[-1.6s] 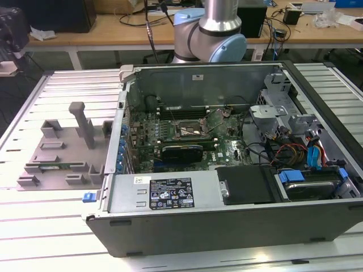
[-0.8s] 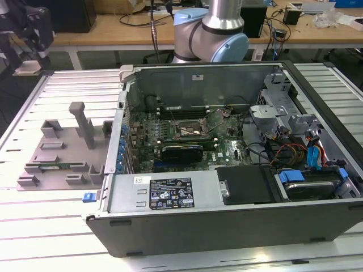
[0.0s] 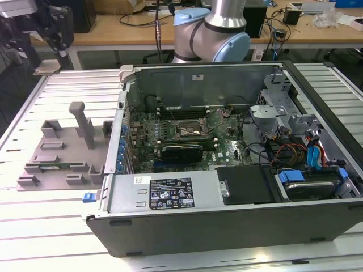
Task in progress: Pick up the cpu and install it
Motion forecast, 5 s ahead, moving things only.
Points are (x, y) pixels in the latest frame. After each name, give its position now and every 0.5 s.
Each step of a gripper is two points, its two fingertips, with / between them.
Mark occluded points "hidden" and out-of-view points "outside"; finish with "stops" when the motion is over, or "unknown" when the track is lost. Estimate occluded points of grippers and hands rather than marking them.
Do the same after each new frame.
square silver CPU: (47, 67) (57, 67) (67, 66) (78, 65) (90, 65) (102, 65) (111, 64) (114, 64) (117, 66) (123, 70) (133, 73)
gripper: (64, 66)/(40, 66) (75, 66)/(51, 66) (84, 66)/(60, 66) (94, 66)/(70, 65) (106, 65)/(82, 65) (119, 65)/(95, 65) (128, 65)/(104, 65) (129, 65)/(105, 65) (132, 67)/(108, 67) (137, 72)/(115, 72) (148, 74)/(126, 74)

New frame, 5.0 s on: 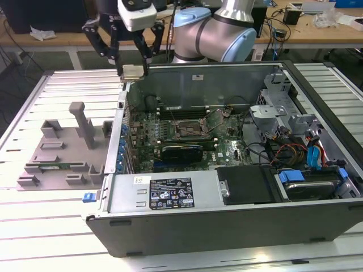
square silver CPU: (133, 73) (147, 76) (160, 81) (172, 87) (172, 90) (173, 93) (177, 97) (180, 100) (182, 102) (185, 105) (187, 108)
gripper: (148, 74)/(126, 74) (163, 78)/(141, 78) (175, 83)/(154, 83) (183, 88)/(163, 88) (183, 91)/(163, 91) (184, 95)/(165, 95) (187, 98)/(168, 98) (190, 101)/(171, 102) (195, 104)/(177, 104) (198, 106)/(180, 107) (198, 110)/(180, 111)

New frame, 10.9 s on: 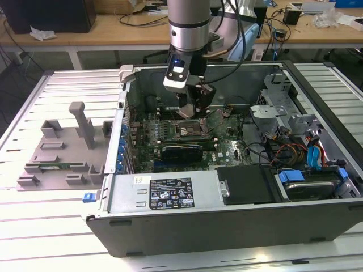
square silver CPU: (187, 112) (187, 112) (187, 112) (187, 112) (187, 113) (188, 113) (188, 114) (188, 115) (188, 116) (188, 119) (189, 122)
gripper: (196, 117)/(185, 108) (195, 118)/(186, 108) (194, 119)/(187, 108) (193, 120)/(188, 109) (192, 120)/(188, 109) (192, 121)/(189, 110) (191, 122)/(189, 111) (191, 123)/(189, 112) (191, 125)/(189, 113) (191, 127)/(188, 116) (191, 128)/(189, 117)

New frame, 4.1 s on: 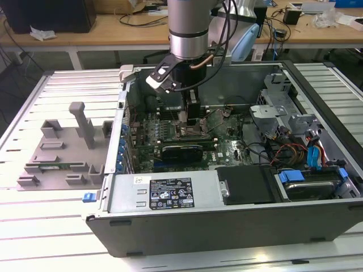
square silver CPU: (188, 117) (188, 120) (189, 122) (189, 124) (189, 126) stops
gripper: (191, 125)/(189, 114) (191, 127)/(188, 116) (191, 129)/(189, 118) (192, 132)/(190, 121) (192, 133)/(190, 122) stops

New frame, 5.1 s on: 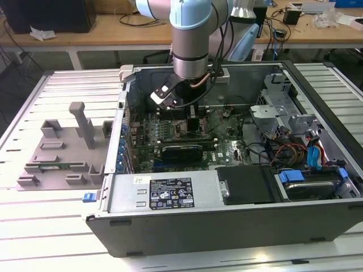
gripper: (191, 136)/(190, 125) (192, 135)/(190, 124) (192, 134)/(191, 121) (192, 129)/(191, 116) (192, 126)/(191, 121) (192, 123)/(192, 123) (192, 123)/(192, 123) (192, 123)/(192, 123) (192, 122)/(192, 122) (192, 120)/(192, 120) (192, 116)/(192, 116)

